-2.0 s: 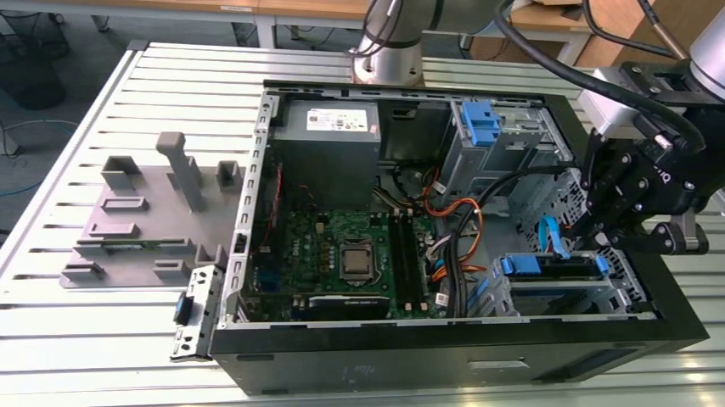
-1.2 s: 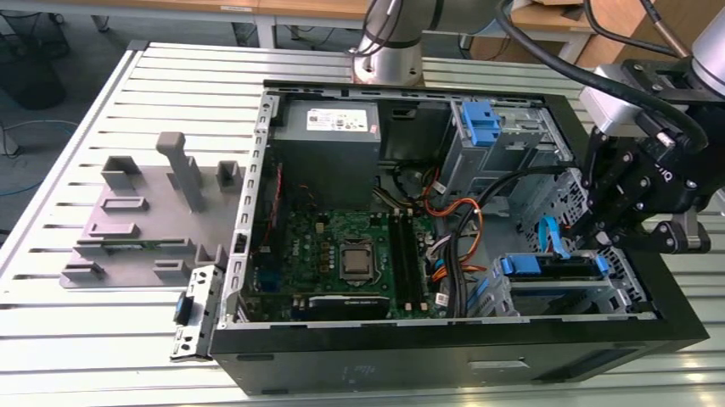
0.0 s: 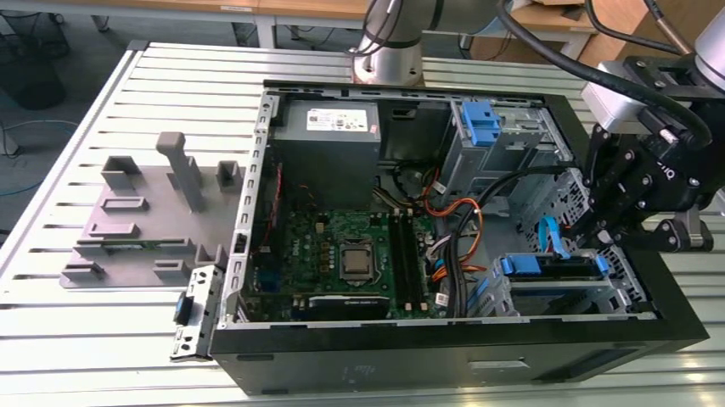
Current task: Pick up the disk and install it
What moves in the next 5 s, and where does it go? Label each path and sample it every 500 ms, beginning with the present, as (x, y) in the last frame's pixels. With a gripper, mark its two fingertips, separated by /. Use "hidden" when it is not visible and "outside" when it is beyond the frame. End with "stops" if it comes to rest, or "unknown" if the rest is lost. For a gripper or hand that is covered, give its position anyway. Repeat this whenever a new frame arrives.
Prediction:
black two-finger gripper: (571, 232)/(579, 241) (572, 231)/(580, 240) (574, 231)/(582, 240) (576, 231)/(584, 240) (581, 231)/(589, 240) (584, 233)/(592, 242) (585, 233)/(593, 242) (586, 233)/(594, 242) (587, 234)/(595, 243) stops

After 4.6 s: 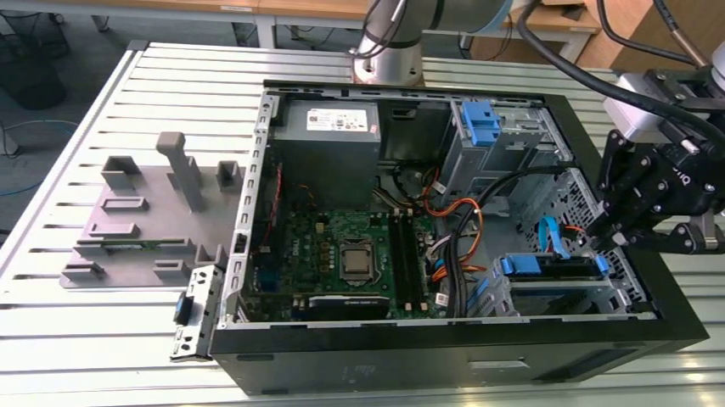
black two-finger gripper: (588, 234)/(596, 243) (593, 231)/(601, 240) (598, 229)/(606, 236) (603, 226)/(611, 233) stops

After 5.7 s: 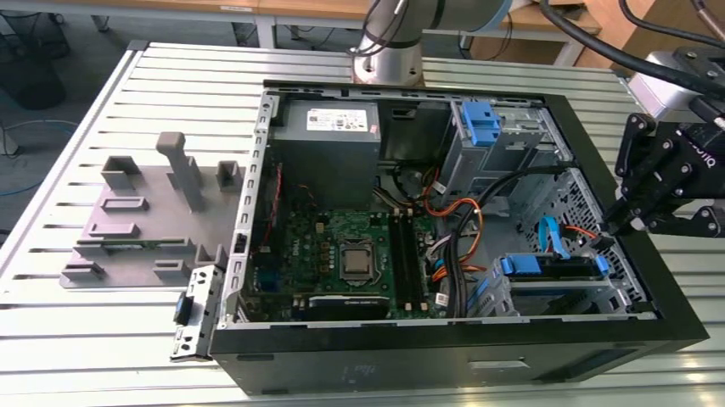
black two-finger gripper: (600, 226)/(608, 232) (598, 229)/(605, 235) (595, 231)/(603, 238) (593, 232)/(601, 239) (592, 234)/(600, 241) (591, 235)/(599, 242) (590, 236)/(598, 242) (589, 236)/(597, 243) (590, 237)/(594, 242) (590, 237)/(594, 242) (584, 237)/(587, 242)

